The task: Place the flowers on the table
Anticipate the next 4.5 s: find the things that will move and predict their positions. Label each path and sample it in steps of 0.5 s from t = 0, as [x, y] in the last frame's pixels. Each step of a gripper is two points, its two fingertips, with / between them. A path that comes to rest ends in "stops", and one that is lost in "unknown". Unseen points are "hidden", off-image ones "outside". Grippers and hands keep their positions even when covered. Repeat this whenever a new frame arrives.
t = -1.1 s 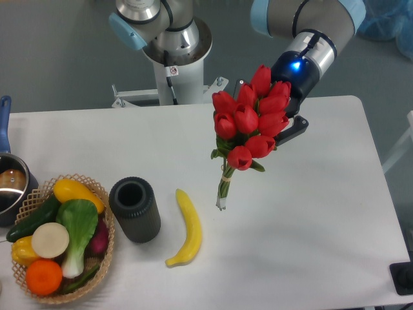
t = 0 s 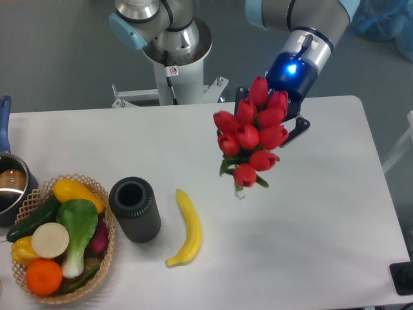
bouquet of red tulips: [250, 134] [279, 153] [304, 159] [295, 178] [285, 191] [276, 201] [272, 200] [268, 200] stops
gripper: [254, 159]/[234, 148] [292, 163]/[273, 157] [319, 154]/[301, 151] [310, 166]/[294, 163] [301, 179]/[287, 175] [290, 188]/[276, 183] [303, 191]/[271, 181] [311, 187]/[277, 176] [327, 176]/[294, 162] [329, 175]/[299, 156]

